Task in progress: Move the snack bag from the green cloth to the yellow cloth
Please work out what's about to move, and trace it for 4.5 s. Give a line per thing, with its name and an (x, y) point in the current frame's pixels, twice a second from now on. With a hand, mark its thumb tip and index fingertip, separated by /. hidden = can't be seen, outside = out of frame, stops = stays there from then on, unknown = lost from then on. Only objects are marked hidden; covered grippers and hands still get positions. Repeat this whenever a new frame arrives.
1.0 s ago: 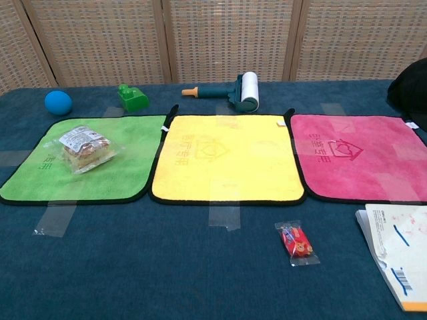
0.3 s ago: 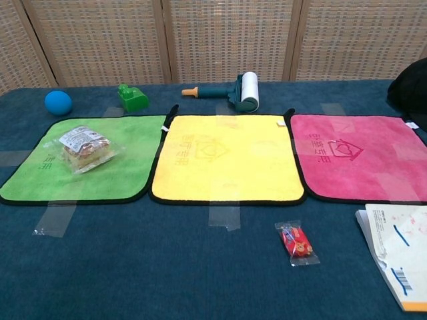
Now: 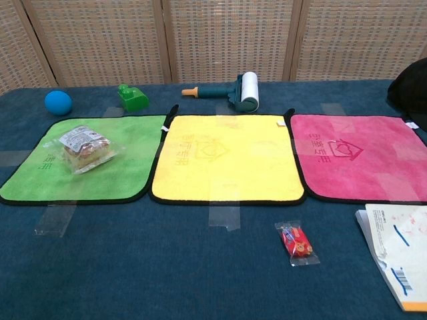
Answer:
clear snack bag with white label: (85, 149) (85, 149) (96, 150) (128, 155) (154, 157) (175, 156) (193, 154) (202, 153) stops
robot hand: outside (36, 134)/(57, 101) (71, 141)/(90, 110) (114, 142)/(130, 110) (152, 141)/(165, 107) (180, 138)/(189, 106) (201, 137)/(207, 105) (204, 125)/(210, 93) (174, 82)/(177, 49) (59, 90)/(65, 20)

